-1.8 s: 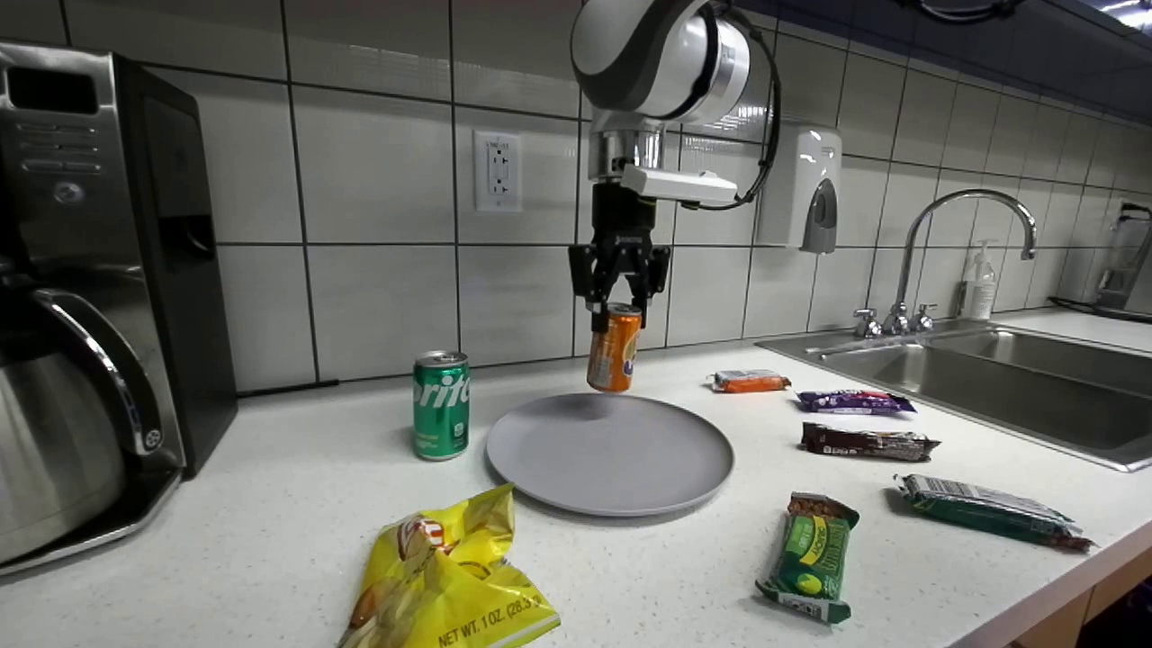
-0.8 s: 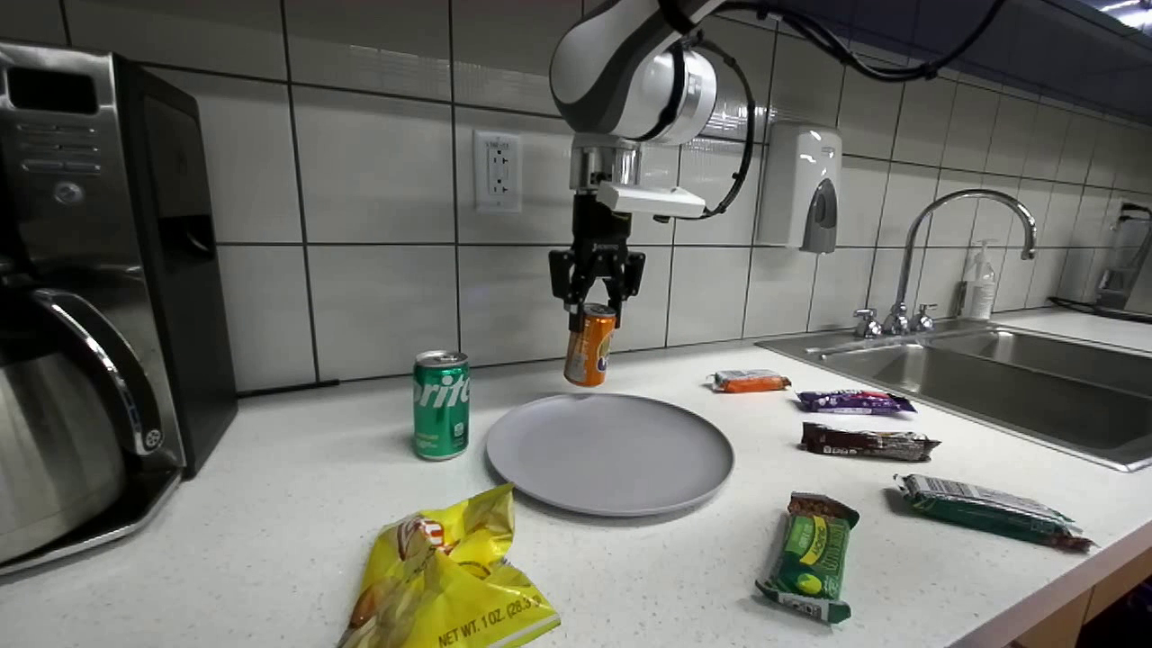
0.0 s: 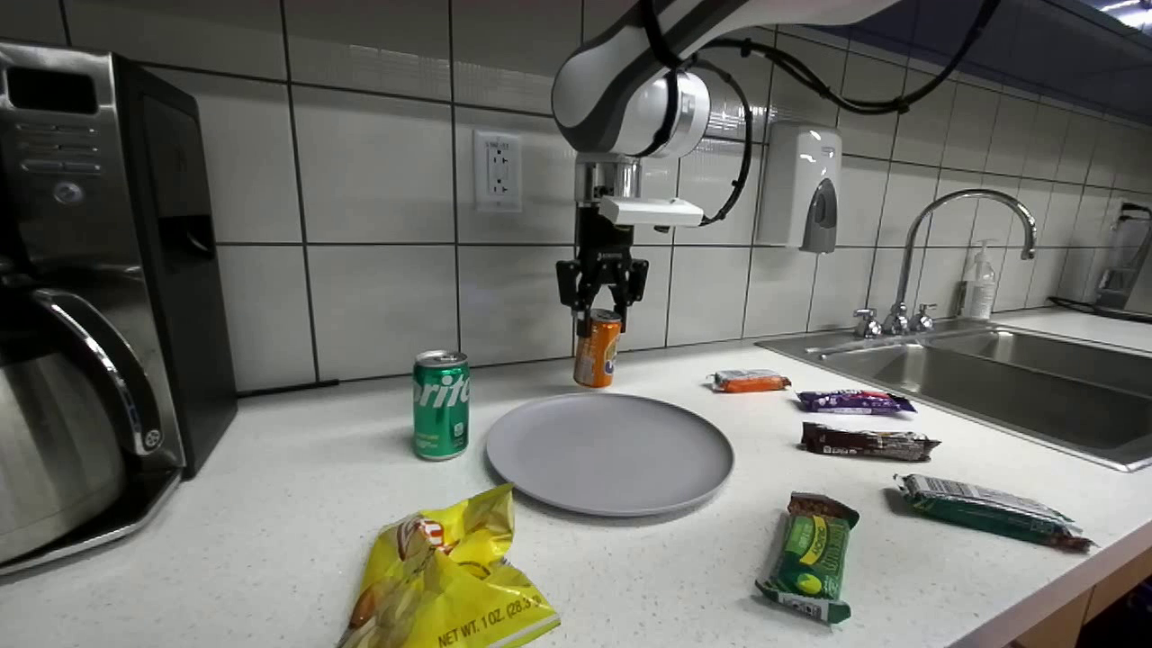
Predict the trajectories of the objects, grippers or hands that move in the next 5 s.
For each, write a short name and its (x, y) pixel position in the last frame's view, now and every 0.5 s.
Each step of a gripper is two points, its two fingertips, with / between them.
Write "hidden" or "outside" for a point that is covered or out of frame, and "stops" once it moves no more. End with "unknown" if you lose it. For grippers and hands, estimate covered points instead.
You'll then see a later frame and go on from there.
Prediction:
gripper: (617, 332)/(586, 337) (623, 338)/(592, 345) (629, 329)/(587, 337) (629, 318)/(583, 326) (623, 293)/(576, 299) (633, 276)/(586, 279) (666, 272)/(618, 275) (696, 285)/(648, 289) (736, 290)/(686, 295) (761, 293)/(706, 298) (762, 295)/(707, 300)

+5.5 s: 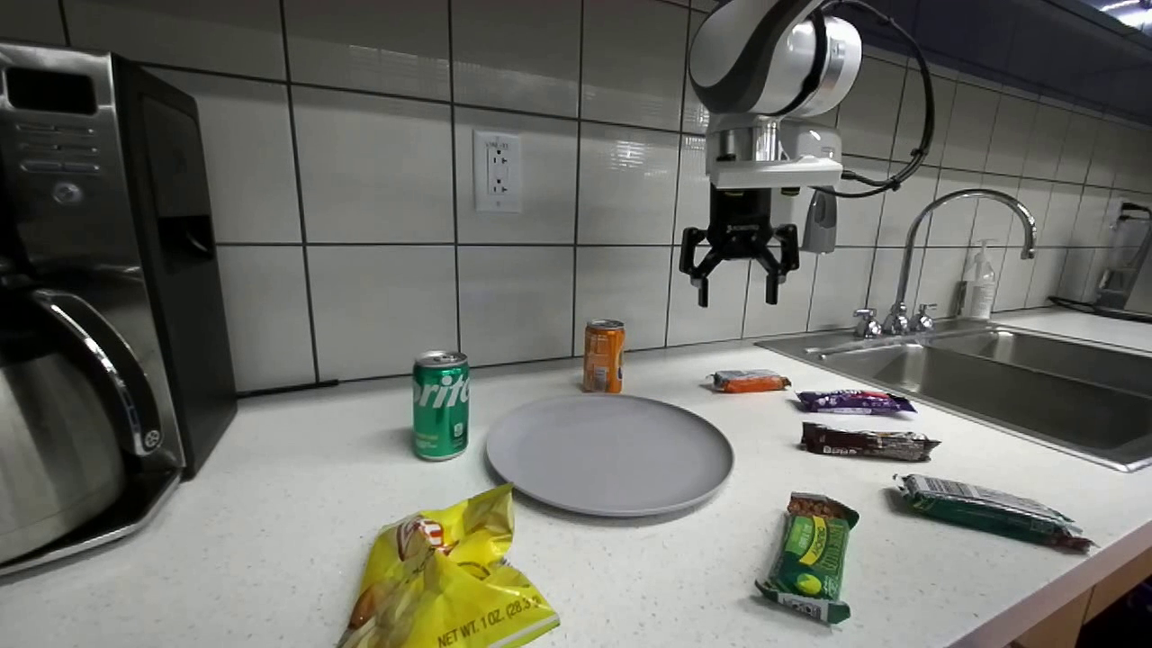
gripper: (769, 304)/(707, 307) (779, 314)/(715, 313) (785, 328)/(723, 323) (786, 342)/(730, 334) (782, 351)/(734, 340) (778, 364)/(733, 351) (778, 374)/(735, 361) (779, 381)/(736, 368) (769, 384)/(745, 376) (768, 383)/(749, 377) (752, 366)/(733, 360)

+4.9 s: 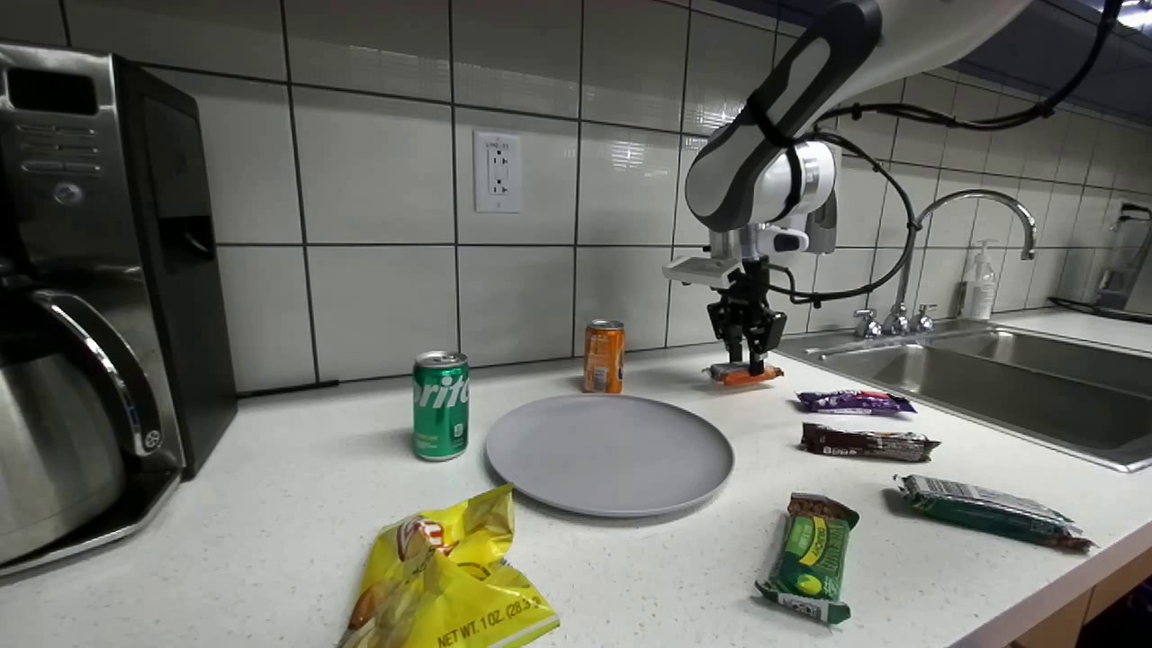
orange and white snack bar: (743, 373) (724, 345) (707, 333) (682, 347) (655, 360) (638, 383) (623, 404) (608, 419) stops
gripper: (757, 373)/(738, 367) (738, 345)/(718, 340) (722, 334)/(699, 329) (699, 346)/(673, 341) (672, 358)/(644, 354) (657, 381)/(628, 377) (641, 398)/(612, 395) (642, 398)/(596, 394) (649, 377)/(584, 371) (664, 340)/(599, 333) (703, 327)/(637, 321)

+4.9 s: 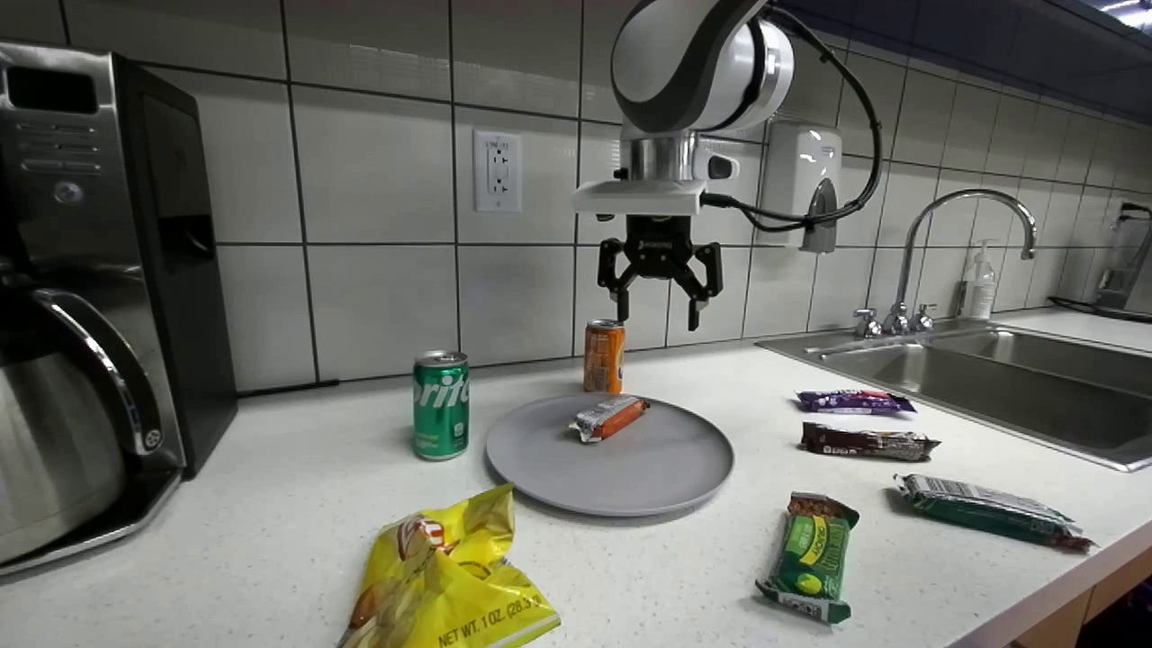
gripper: (690, 328)/(625, 321) (743, 327)/(678, 320) (748, 332)/(682, 325) (749, 332)/(687, 322) (762, 330)/(709, 315) (781, 334)/(735, 316) (808, 334)/(766, 314) (852, 343)/(810, 322) (891, 350)/(848, 330) (916, 366)/(873, 346) (920, 397)/(877, 375)

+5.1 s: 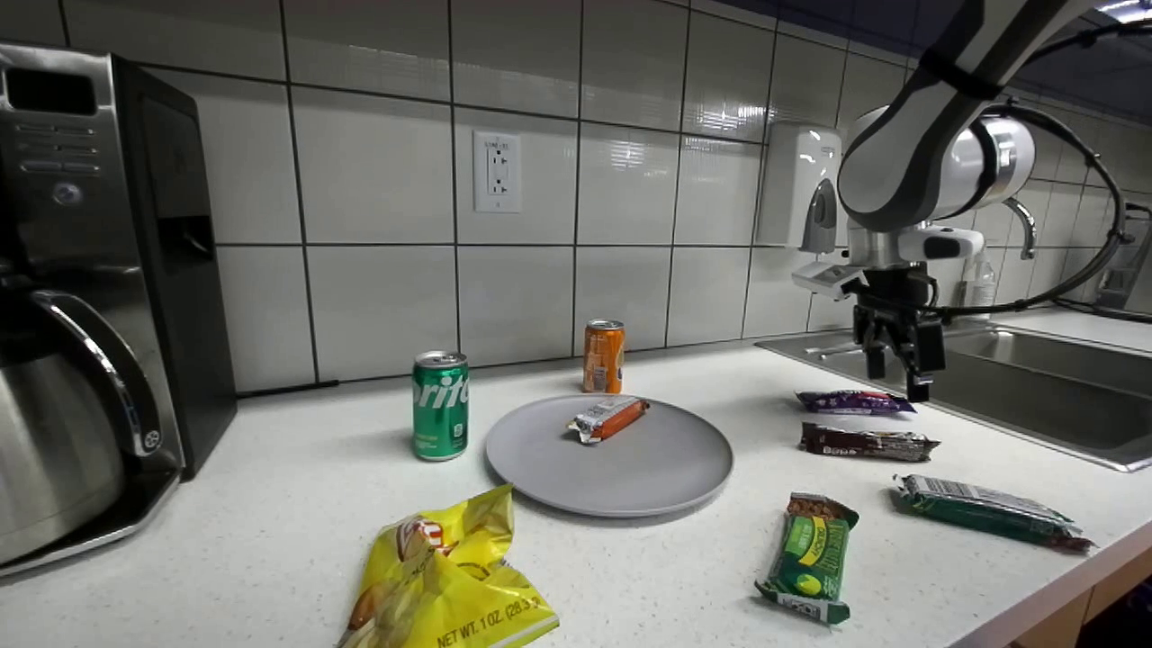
purple snack bar: (855, 401) (855, 401) (855, 401) (855, 401) (855, 401) (850, 401) (833, 391) (793, 356) (766, 341) (741, 352) (711, 373)
gripper: (920, 400)/(877, 378) (921, 409)/(879, 388) (916, 411)/(876, 389) (898, 409)/(860, 388) (883, 411)/(845, 390) (867, 411)/(849, 400) (842, 399)/(835, 395) (797, 363)/(791, 359) (776, 349)/(768, 344) (752, 358)/(742, 354) (723, 380)/(712, 377)

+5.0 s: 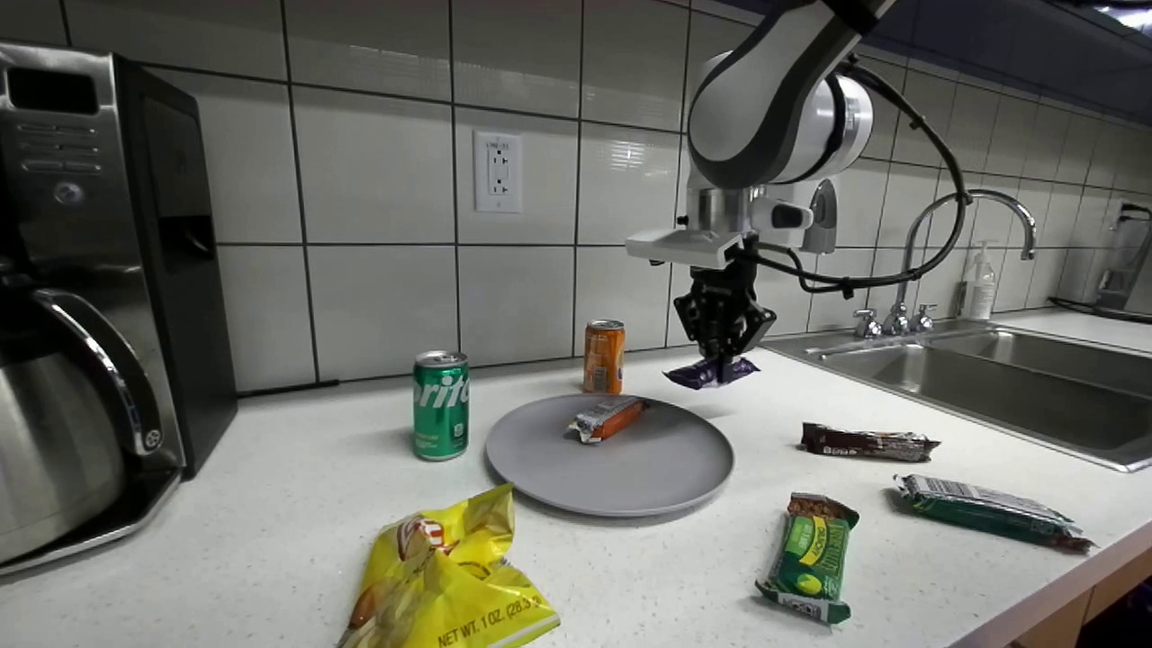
purple snack bar: (711, 373) (673, 383) (650, 412) stops
gripper: (723, 380)/(712, 377) (686, 389)/(674, 386) (666, 413)/(654, 410) (666, 414)/(637, 407) (695, 371)/(631, 358) (722, 336)/(655, 325) (747, 341)/(686, 328) (779, 345)/(729, 328) (859, 338)/(805, 319) (909, 357)/(853, 334) (925, 389)/(876, 361)

